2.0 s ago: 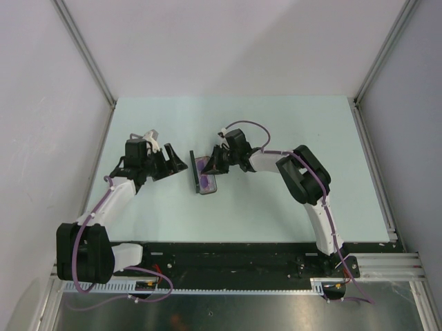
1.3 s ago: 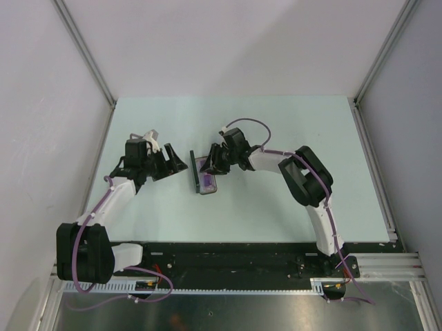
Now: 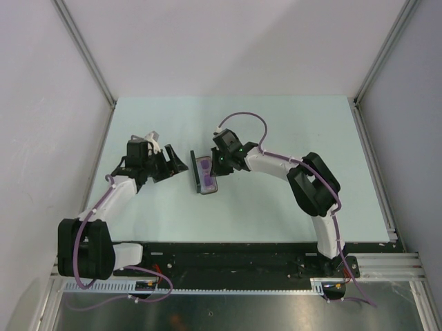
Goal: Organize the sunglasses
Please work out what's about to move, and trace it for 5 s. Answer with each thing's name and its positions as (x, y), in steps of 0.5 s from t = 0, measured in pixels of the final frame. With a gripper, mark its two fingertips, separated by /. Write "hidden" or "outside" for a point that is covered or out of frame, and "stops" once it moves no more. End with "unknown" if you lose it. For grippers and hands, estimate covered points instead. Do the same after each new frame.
robot's left gripper: (172, 174)/(187, 168) (172, 174)/(187, 167) (172, 174)/(187, 167) (172, 177)/(187, 170) (173, 171)/(188, 164) (179, 170)/(193, 163) (182, 170)/(197, 164) stops
robot's right gripper: (212, 175)/(213, 175) (211, 176)/(211, 176) (210, 173)/(213, 173) (216, 157)/(218, 157) (211, 158)/(213, 158) (211, 156)/(211, 156) (210, 156)/(210, 156) (208, 157)/(208, 157) (210, 159)/(213, 159) (207, 172)/(209, 172) (208, 187)/(208, 187)

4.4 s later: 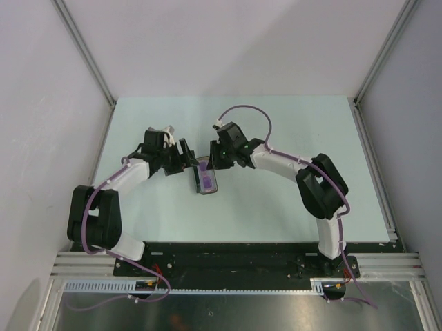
robot's left gripper: (184, 170)/(199, 164) (184, 169)/(198, 164) (184, 170)/(198, 164) (184, 170)/(198, 164) (183, 170)/(198, 164) (168, 157)/(185, 151) (156, 164)/(173, 156) (162, 170)/(178, 161) stops
robot's right gripper: (208, 169)/(211, 169) (208, 187)/(208, 187) (209, 190)/(209, 190) (209, 192)/(209, 192) (210, 188)/(213, 188) (200, 166)/(213, 162) (188, 163)/(201, 159) (194, 159)/(202, 156) (191, 161)/(202, 157) (194, 159)/(204, 157) (192, 157)/(205, 154)

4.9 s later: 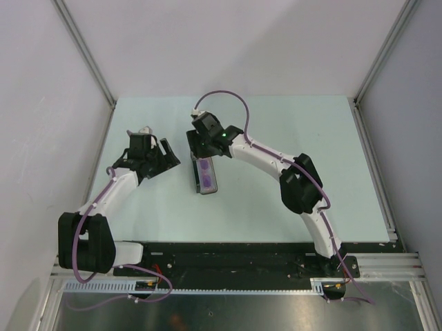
robot's left gripper: (162, 170)/(178, 162) (162, 170)/(178, 162) (162, 170)/(178, 162) (162, 170)/(178, 162) (162, 171)/(178, 162) (166, 171)/(181, 163) (171, 174)/(187, 167) (179, 174)/(195, 167) (186, 172)/(201, 165) (188, 172)/(204, 166) (191, 173)/(206, 167)
robot's right gripper: (192, 157)/(205, 154) (190, 161)/(199, 159) (193, 166)/(199, 165) (195, 166)/(197, 166) (199, 164)/(200, 165) (202, 164)/(203, 164) (204, 162)/(206, 163) (209, 162)/(211, 163) (214, 164)/(218, 165) (217, 165)/(225, 166) (213, 167)/(222, 167)

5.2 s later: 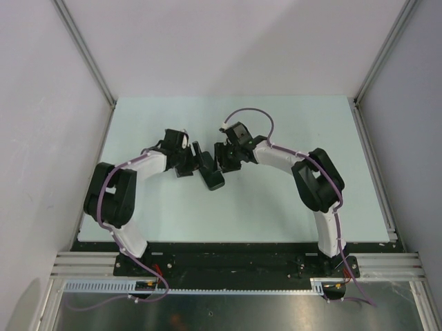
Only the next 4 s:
dark green glasses case: (211, 171) (206, 172) (206, 172) (205, 172) (199, 172) (186, 174) stops
robot's left gripper: (193, 173)/(208, 167) (192, 171)/(208, 165) (197, 167)/(216, 166) (197, 170)/(215, 171) (192, 170)/(208, 171) (174, 171)/(195, 172) (170, 164)/(191, 163) (171, 172)/(192, 170) (174, 172)/(191, 170)
robot's right gripper: (213, 172)/(223, 171) (206, 182)/(216, 181) (230, 163)/(242, 163) (247, 167)/(258, 169) (251, 167)/(262, 168) (252, 167)/(263, 169) stops

